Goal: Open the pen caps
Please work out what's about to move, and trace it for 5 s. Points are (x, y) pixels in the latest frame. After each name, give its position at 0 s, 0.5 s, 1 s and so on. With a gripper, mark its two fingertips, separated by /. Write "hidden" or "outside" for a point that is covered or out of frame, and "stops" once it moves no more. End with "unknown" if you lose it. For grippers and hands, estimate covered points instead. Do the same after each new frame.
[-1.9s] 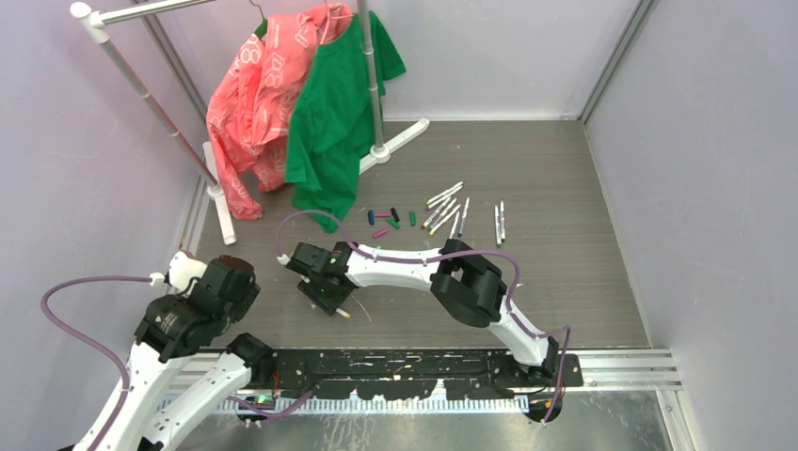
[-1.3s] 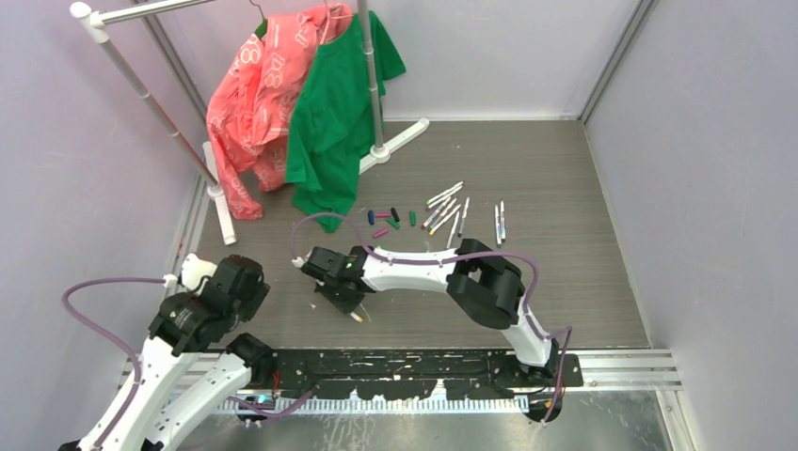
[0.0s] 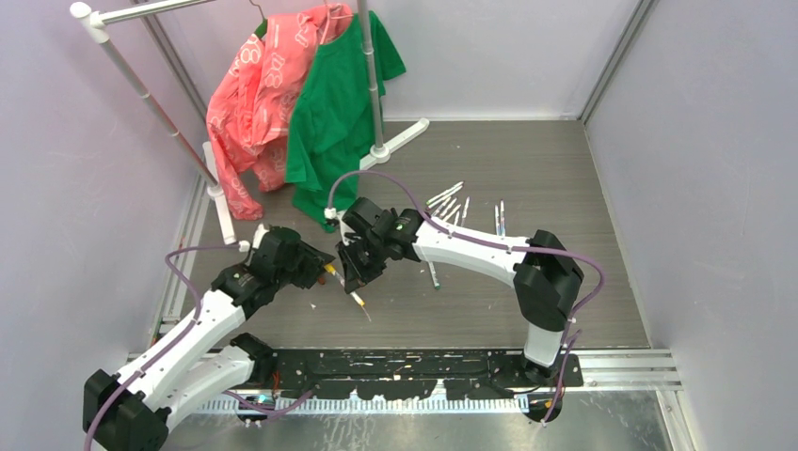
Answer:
white pen with yellow tip: (349, 290) (352, 292) (353, 292) (355, 293) (363, 288) (381, 277) (400, 269) (426, 256) (449, 245) (466, 238) (465, 239)
yellow pen cap: (329, 268) (334, 270) (336, 270) (338, 269) (345, 265) (362, 257) (372, 252) (372, 249) (369, 253) (362, 266) (362, 268)
robot's left gripper: (325, 266)/(330, 257) (333, 263)/(335, 261) (338, 262)/(340, 259) (338, 261)/(340, 258) (342, 260)/(344, 257) (357, 252)/(360, 250) (381, 238)/(383, 235) (374, 218)/(376, 216) (363, 258)/(366, 257) (357, 264)/(365, 261) (354, 264)/(366, 260)
robot's right gripper: (349, 290)/(350, 289) (352, 293)/(353, 292) (354, 293)/(357, 292) (352, 296)/(354, 295) (361, 292)/(363, 290) (383, 278)/(386, 276) (393, 275)/(396, 274) (403, 279)/(405, 279) (458, 244)/(461, 244) (462, 241)/(471, 242) (446, 236)/(462, 235)

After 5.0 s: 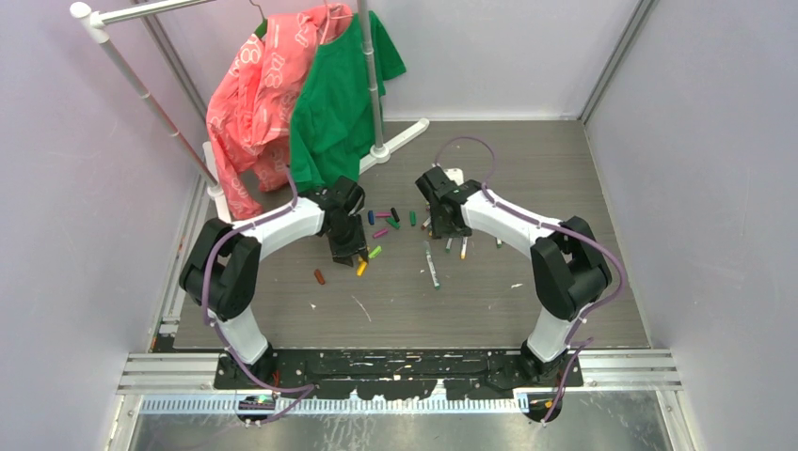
white pen with green tip: (431, 264) (431, 264) (431, 264) (421, 266) (411, 268) (400, 267) (392, 266) stops
robot's left gripper: (354, 264)/(366, 260) (346, 263)/(377, 252) (351, 263)/(373, 255) (362, 267)/(377, 258) (372, 266)/(394, 246) (378, 256)/(397, 236) (382, 254)/(394, 242) (386, 250)/(388, 247) stops
robot's right gripper: (444, 236)/(459, 235) (425, 258)/(440, 254) (430, 275)/(441, 272) (431, 284)/(432, 284) (414, 280)/(416, 279) (403, 280)/(405, 279) (395, 277)/(397, 277) (392, 280)/(393, 280) (388, 280)/(390, 279) (383, 277)/(388, 276) (380, 271)/(384, 271)

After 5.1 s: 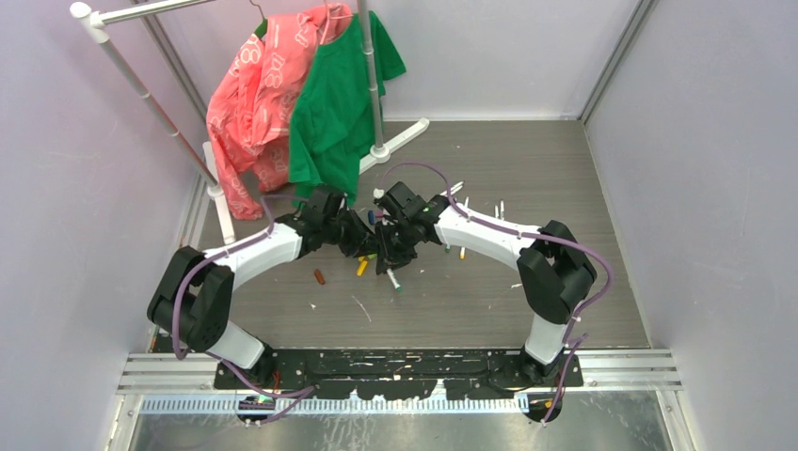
white pen with green tip: (388, 268) (395, 260) (404, 258) (417, 267) (425, 273) (413, 260) (407, 250) (403, 245) (399, 243) (395, 245) (393, 247)
robot's left gripper: (382, 247)/(384, 246) (390, 235)/(392, 233) (398, 239)/(399, 237) (405, 231)/(406, 229) (371, 187)/(371, 187) (392, 219)/(399, 209) (389, 246)/(399, 235) (392, 245)/(403, 232) (397, 238)/(402, 231) stops
robot's right gripper: (380, 271)/(383, 270) (394, 256)/(398, 255) (403, 258)/(407, 257) (406, 257)/(410, 256) (414, 281)/(417, 282) (401, 265)/(405, 266) (401, 257)/(404, 257) (398, 256)/(401, 255) (391, 251)/(394, 250) stops

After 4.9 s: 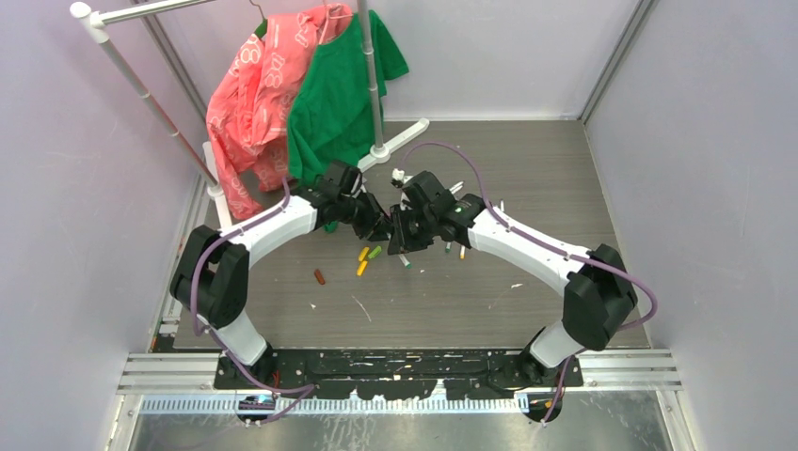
white pen with green tip: (393, 247) (392, 246) (393, 248) (395, 252) (394, 252) (395, 245) (397, 239) (400, 238) (400, 235) (393, 227) hidden
robot's left gripper: (399, 236)/(401, 234) (396, 235)/(398, 233) (396, 236)/(399, 232) (392, 233)/(396, 229) (392, 235)/(394, 232) (387, 233)/(389, 231) (394, 220)/(396, 218) (400, 222)/(403, 221) (391, 214)/(393, 212) (381, 210)/(382, 208) (365, 207)/(366, 205)
robot's right gripper: (389, 252)/(394, 251) (392, 252)/(393, 252) (393, 254)/(395, 254) (395, 259)/(397, 258) (391, 259)/(394, 259) (391, 257)/(393, 256) (404, 243)/(407, 242) (412, 245)/(415, 244) (401, 239)/(404, 240) (397, 231)/(400, 232) (379, 229)/(383, 229)

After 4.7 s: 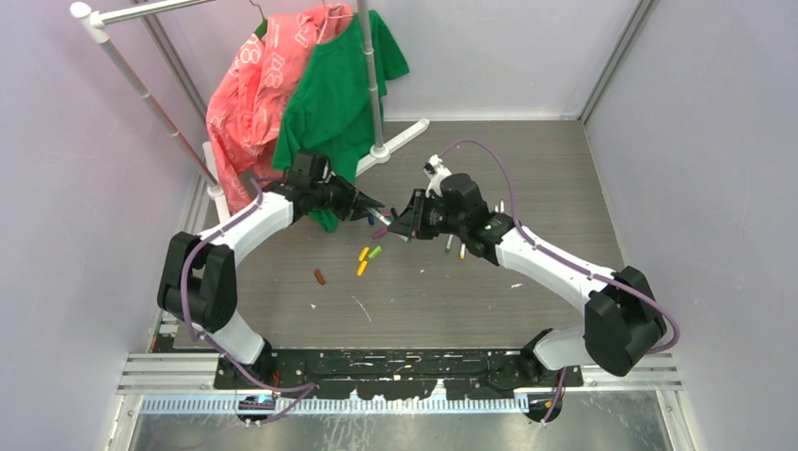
white pen with green tip: (389, 224) hidden hidden hidden (407, 238) (404, 236) (400, 232) (399, 229) hidden (408, 222) (409, 224)
robot's left gripper: (378, 208)/(379, 205) (365, 207)/(366, 205) (341, 190)/(343, 186) (360, 212)/(367, 203) (382, 232)/(393, 222) (391, 229)/(402, 218) (399, 234)/(408, 225) (402, 223)/(405, 221) (404, 218)/(407, 216) (406, 216)/(409, 214) (410, 209)/(412, 207)
robot's right gripper: (394, 228)/(397, 228) (380, 231)/(383, 230) (436, 264)/(440, 263) (423, 249)/(427, 248) (409, 244)/(413, 243) (405, 243)/(409, 242) (401, 239)/(404, 238) (400, 235)/(403, 234) (407, 230)/(411, 229) (411, 230)/(414, 229) (415, 227)/(418, 228)

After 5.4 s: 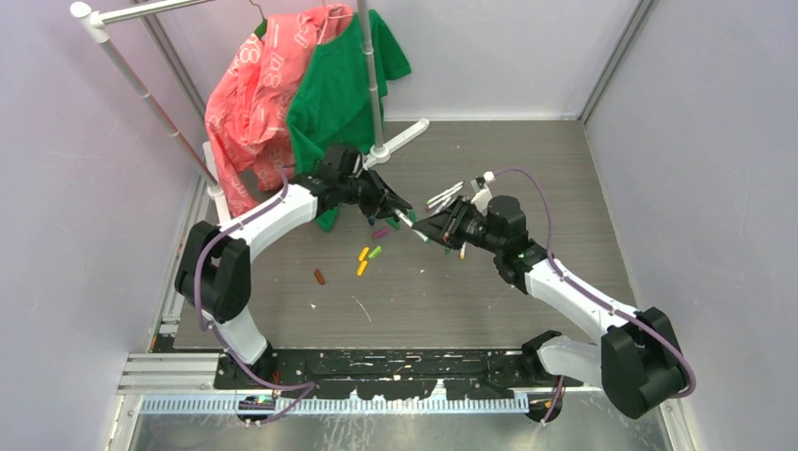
white pen with green tip: (410, 224) (396, 207) (391, 202) (403, 215) (406, 214) (404, 216) (414, 243) (412, 249) (408, 250) (402, 244) (397, 237)
robot's left gripper: (405, 208)/(407, 205) (365, 175)/(367, 172) (387, 186)/(389, 184) (403, 201)/(406, 199) (408, 200)/(410, 197) (408, 202)/(410, 200) (412, 209)/(414, 206) (374, 188)/(376, 186) (384, 220)/(393, 212) (387, 232)/(398, 223) (396, 230)/(401, 226)
robot's right gripper: (417, 226)/(418, 228) (433, 251)/(433, 251) (424, 226)/(437, 231) (410, 215)/(423, 219) (392, 221)/(404, 224) (391, 222)/(393, 222) (400, 237)/(403, 237) (413, 282)/(416, 282) (397, 254)/(400, 254) (390, 247)/(393, 247) (387, 242)/(390, 242)

